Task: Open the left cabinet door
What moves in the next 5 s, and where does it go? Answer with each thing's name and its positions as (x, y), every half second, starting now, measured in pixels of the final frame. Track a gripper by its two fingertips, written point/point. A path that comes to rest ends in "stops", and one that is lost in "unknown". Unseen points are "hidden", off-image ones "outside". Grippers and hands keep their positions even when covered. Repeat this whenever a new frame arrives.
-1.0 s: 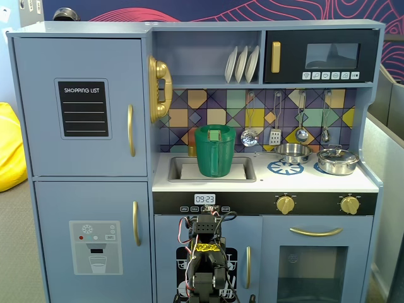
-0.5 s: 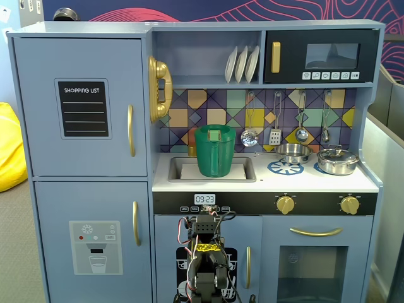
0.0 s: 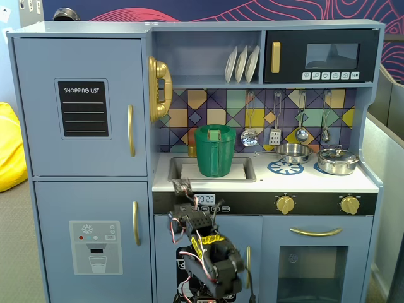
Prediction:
blue cabinet door with shopping list: (83, 107) (83, 107) (83, 107) (81, 110) (79, 111) (72, 114) (65, 117) (59, 119) (56, 120) stops
gripper: (180, 224)/(180, 224) (147, 158)/(146, 158) (138, 133)/(132, 135) (115, 133)/(111, 134) (122, 141)/(119, 143) (160, 149)/(156, 150) (137, 155)/(134, 156) (113, 158)/(110, 159) (184, 186)/(183, 186) (207, 241)/(207, 241) (212, 266)/(212, 266)

